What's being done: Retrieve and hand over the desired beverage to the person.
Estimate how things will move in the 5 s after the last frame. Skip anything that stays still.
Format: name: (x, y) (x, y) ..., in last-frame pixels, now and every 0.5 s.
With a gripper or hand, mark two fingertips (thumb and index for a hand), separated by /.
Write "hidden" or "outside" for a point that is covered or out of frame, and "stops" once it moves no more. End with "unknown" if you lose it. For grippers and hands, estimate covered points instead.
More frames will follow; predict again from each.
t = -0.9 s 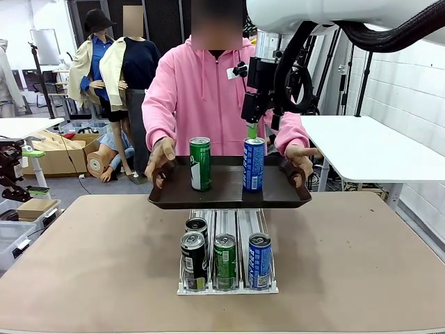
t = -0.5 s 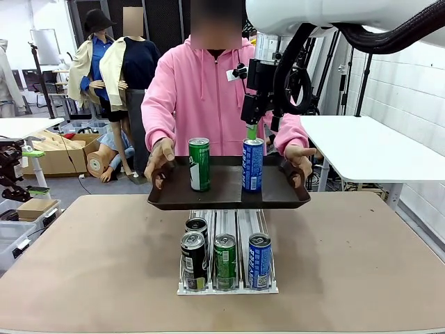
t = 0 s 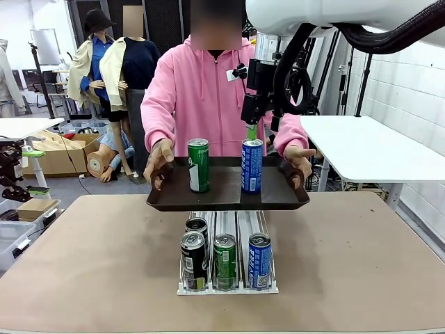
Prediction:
dark brown tray: (228, 184) (227, 184) (231, 172) (234, 160) (238, 148) (272, 127) (305, 121) (332, 122) (343, 127) (353, 132) (361, 136)
green soda can: (199, 166) (198, 166) (202, 154) (206, 142) (210, 129) (254, 112) (296, 111) (332, 115) (345, 120) (357, 124) (367, 128)
blue drink can: (252, 166) (251, 167) (253, 155) (255, 143) (257, 131) (289, 111) (310, 108) (329, 110) (340, 115) (350, 119) (359, 123)
hand on the left: (170, 160)/(148, 182) (170, 161)/(148, 182) (175, 149)/(154, 170) (180, 137)/(160, 158) (185, 125)/(165, 145) (225, 106)/(224, 132) (281, 111)/(283, 130) (332, 116)/(334, 129) (346, 123)/(350, 136) (360, 130)/(366, 142) (361, 140)/(366, 151)
hand on the right: (316, 152)/(306, 180) (315, 152)/(305, 180) (313, 144)/(305, 169) (311, 136)/(305, 158) (309, 127)/(305, 148) (322, 106)/(317, 118) (322, 100)/(321, 113) (325, 109)/(327, 115) outside outside outside
robot's right gripper: (274, 131)/(251, 138) (274, 131)/(251, 138) (274, 131)/(251, 137) (285, 105)/(261, 95) (325, 110)/(303, 92) (346, 136)/(331, 109) (375, 147)/(368, 118) (370, 158)/(367, 131) (373, 164)/(375, 136) stops

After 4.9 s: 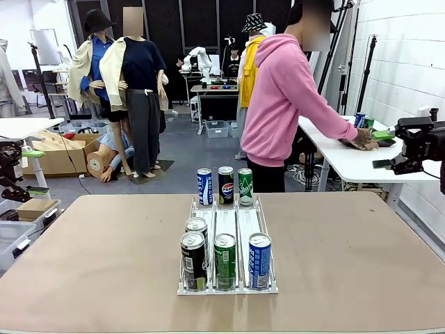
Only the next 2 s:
hand on the left: (371, 135)/(378, 147) (318, 159)/(319, 167) (276, 179)/(272, 184) (280, 179)/(275, 184) (289, 179)/(284, 184)

